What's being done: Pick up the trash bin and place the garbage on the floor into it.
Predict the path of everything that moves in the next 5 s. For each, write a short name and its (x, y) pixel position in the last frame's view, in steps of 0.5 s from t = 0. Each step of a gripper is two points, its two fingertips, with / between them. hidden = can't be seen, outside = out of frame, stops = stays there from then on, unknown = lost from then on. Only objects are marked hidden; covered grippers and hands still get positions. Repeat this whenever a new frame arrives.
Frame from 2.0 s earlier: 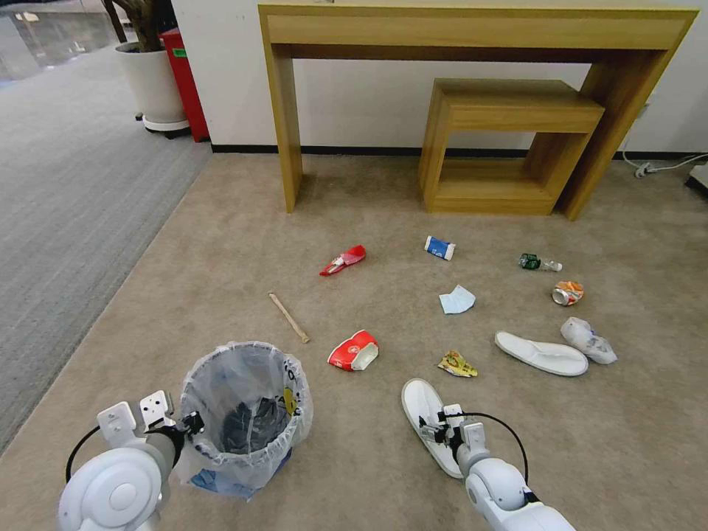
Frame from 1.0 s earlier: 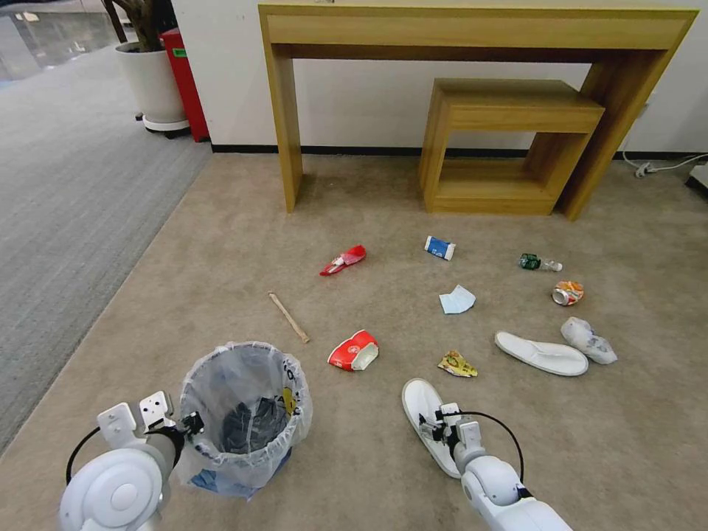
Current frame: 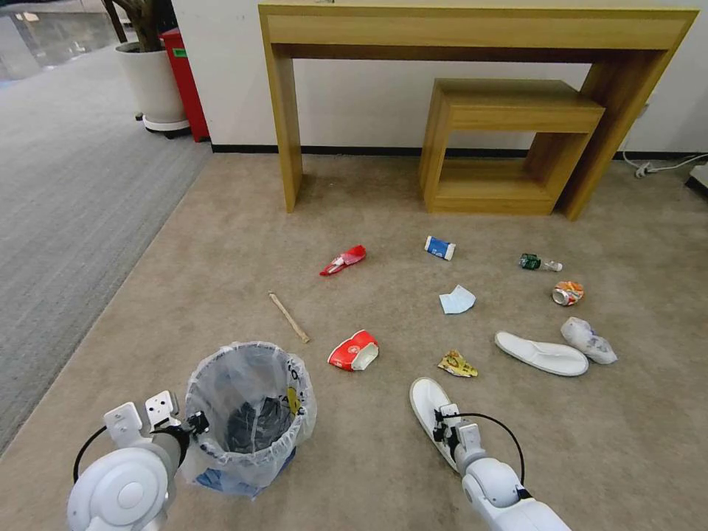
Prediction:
trash bin with plastic liner: (250, 417) (253, 420) (261, 427) (273, 429) (281, 430) (289, 430) (303, 431) (310, 430) (307, 426) (305, 422) (302, 417)
white slipper: (438, 425) (444, 419) (450, 407) (447, 382) (418, 364) (402, 366) (382, 344) (363, 324) (361, 324) (359, 324) (355, 323)
robot's left gripper: (202, 415)/(202, 415) (204, 417)/(204, 417) (213, 424)/(213, 424) (226, 426)/(226, 426) (234, 428)/(235, 428) (244, 432)/(244, 431) (259, 438)/(260, 438) (266, 437)/(267, 437) (263, 431)/(263, 431) (254, 411)/(254, 411) (253, 407)/(253, 407)
robot's right gripper: (437, 411)/(437, 411) (442, 405)/(442, 405) (448, 392)/(448, 392) (446, 369)/(446, 369) (416, 356)/(416, 356) (400, 362)/(400, 363) (383, 341)/(382, 341) (363, 319)/(362, 320) stops

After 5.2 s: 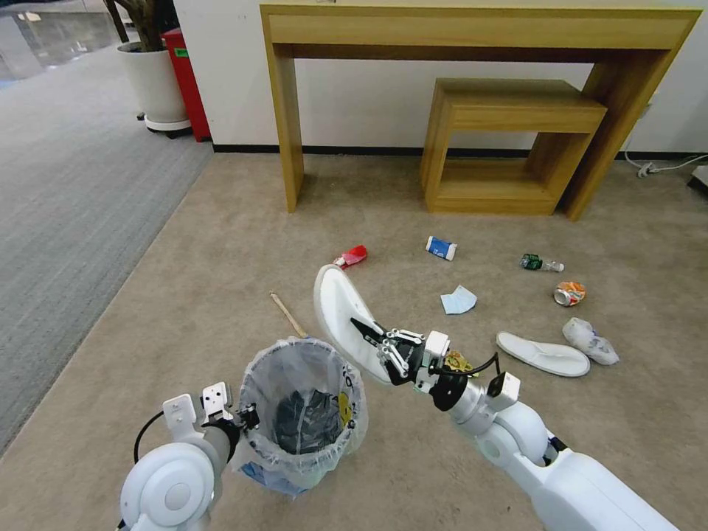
trash bin with plastic liner: (301, 415) (306, 417) (307, 418) (307, 417) (305, 416) (303, 414) (301, 413) (302, 413) (293, 410) (279, 405) (264, 399)
white slipper: (353, 323) (317, 330) (288, 337) (273, 339) (264, 343) (256, 347) (288, 390) (314, 420) (309, 419) (296, 414) (283, 409)
robot's left gripper: (255, 408)/(255, 408) (260, 411)/(260, 411) (261, 410)/(261, 410) (261, 410)/(261, 410) (257, 408)/(257, 408) (256, 407)/(256, 407) (255, 405)/(255, 405) (255, 406)/(255, 406) (250, 407)/(251, 407) (232, 405)/(232, 405) (216, 399)/(216, 399)
robot's right gripper: (354, 321)/(354, 321) (320, 328)/(320, 328) (293, 336)/(293, 336) (279, 338)/(278, 338) (261, 339)/(261, 340) (259, 346)/(259, 346) (262, 344)/(253, 362) (273, 336)/(252, 381) (306, 293)/(280, 329) (364, 265)/(331, 292) (440, 258)/(400, 276)

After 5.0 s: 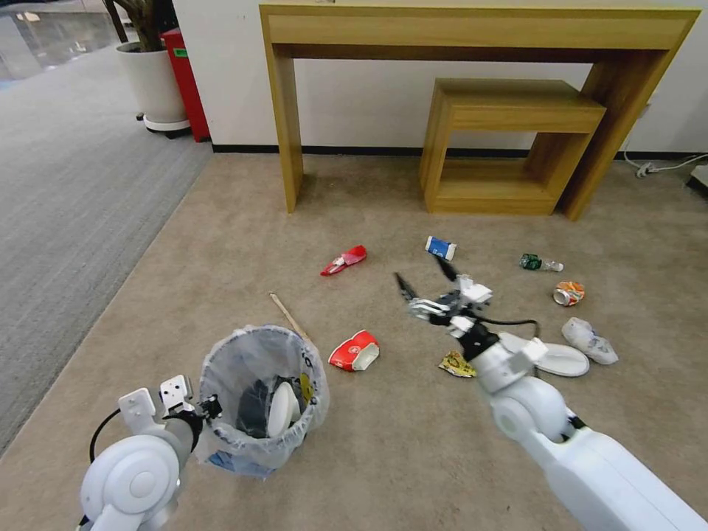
trash bin with plastic liner: (264, 399) (256, 399) (248, 398) (252, 392) stops
white slipper: (283, 409) (275, 408) (268, 407) (273, 401) stops
crushed red paper cup: (355, 351) (355, 351) (355, 351) (355, 351) (370, 351) (387, 351) (396, 351) (396, 351) (397, 354) (400, 368) (401, 384)
robot's left gripper: (216, 399)/(216, 399) (198, 396)/(198, 396) (200, 398)/(200, 397) (205, 393)/(205, 393) stops
robot's right gripper: (440, 258)/(400, 276) (507, 293)/(463, 302) (524, 311)/(482, 316) (520, 312)/(488, 317) (516, 315)/(487, 319) (516, 316)/(486, 320) (523, 318)/(480, 325) stops

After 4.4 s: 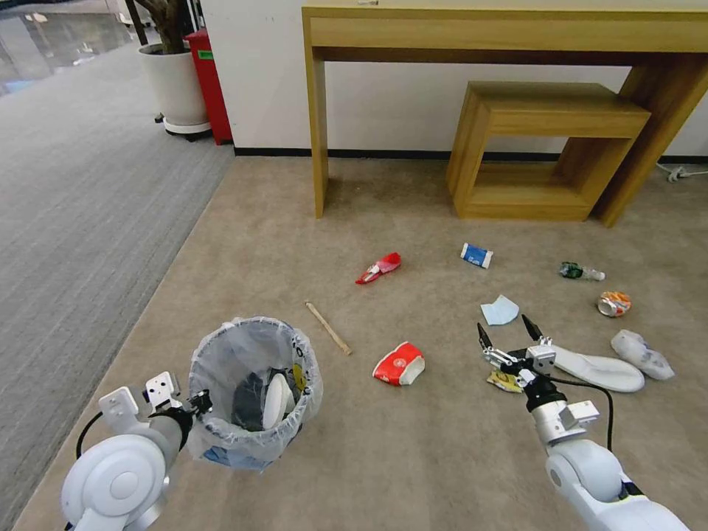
trash bin with plastic liner: (256, 393) (253, 392) (250, 392) (247, 391) (241, 391) (242, 393) (241, 396) stops
white slipper: (278, 400) (275, 400) (272, 400) (269, 400) (264, 400) (265, 401) (264, 403) stops
crushed red paper cup: (399, 365) (401, 380) (403, 396) (404, 408) stops
robot's left gripper: (208, 394)/(208, 394) (208, 393)/(208, 393) (209, 393)/(209, 393) (191, 392)/(191, 392) (190, 393)/(190, 393) (193, 395)/(193, 395) (193, 398)/(193, 398) stops
robot's right gripper: (524, 317)/(479, 326) (521, 317)/(477, 326) (520, 318)/(475, 327) (520, 322)/(475, 330) (515, 325)/(471, 333) (507, 344)/(465, 346) (493, 373)/(453, 365) (487, 399)/(449, 387) (473, 411)/(436, 399) (454, 412)/(420, 406) (440, 419)/(407, 412)

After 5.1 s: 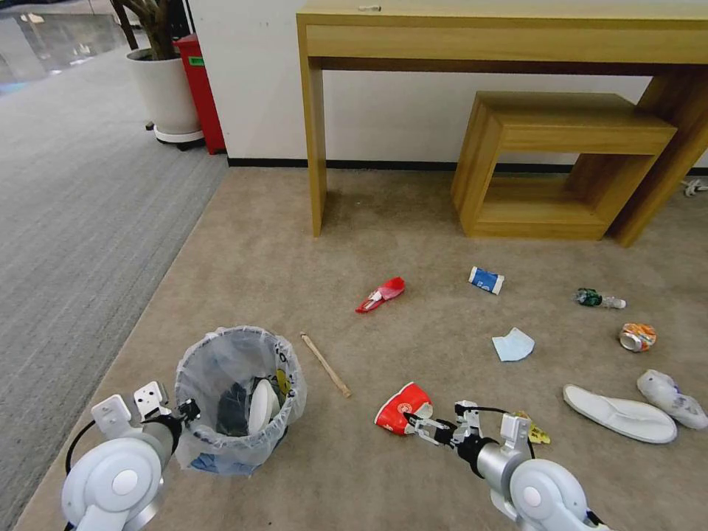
robot's right gripper: (439, 421)/(406, 414) (435, 429)/(401, 421) (434, 421)/(400, 414) (433, 412)/(401, 403) (426, 413)/(394, 404) (423, 413)/(392, 405) (422, 414)/(390, 405) (418, 412)/(387, 404) (413, 412)/(382, 404) (407, 408)/(393, 404) (406, 409)/(406, 409)

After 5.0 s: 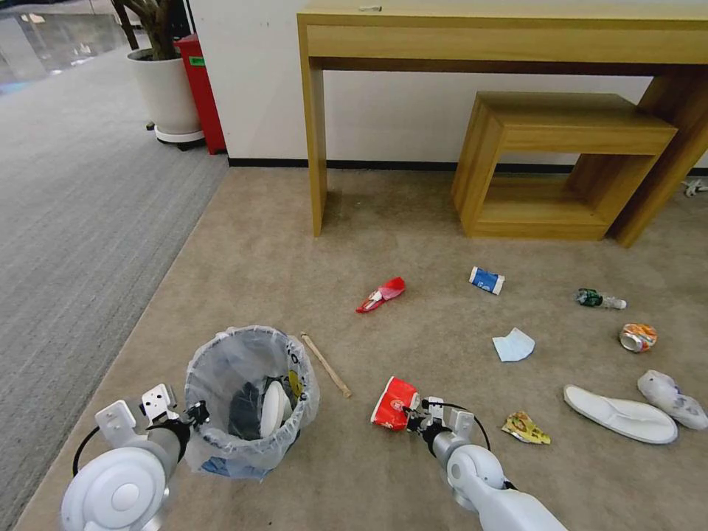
trash bin with plastic liner: (251, 402) (254, 404) (258, 409) (263, 415) (271, 417) (280, 417) (287, 417) (288, 414) (284, 407) (279, 401) (275, 402)
white slipper: (275, 409) (277, 412) (280, 417) (284, 423) (290, 426) (298, 426) (305, 425) (306, 423) (303, 417) (300, 410) (296, 411)
crushed red paper cup: (395, 404) (402, 394) (401, 391) (393, 392) (381, 385) (365, 371) (351, 362) (345, 359) (341, 355) (319, 350) (287, 358)
robot's left gripper: (204, 405)/(204, 405) (205, 406)/(206, 406) (210, 411)/(211, 411) (216, 415)/(216, 415) (228, 420)/(228, 420) (238, 420)/(238, 420) (242, 420)/(242, 420) (241, 410)/(242, 410) (237, 402)/(237, 402) (229, 398)/(229, 398) (227, 399)/(228, 399)
robot's right gripper: (406, 409)/(406, 409) (413, 406)/(413, 406) (415, 379)/(415, 379) (405, 386)/(405, 386) (400, 384)/(400, 384) (386, 361)/(386, 361) (368, 355)/(368, 355) (360, 351)/(360, 352) (360, 351)/(360, 351) (327, 337)/(327, 337) (301, 349)/(301, 349)

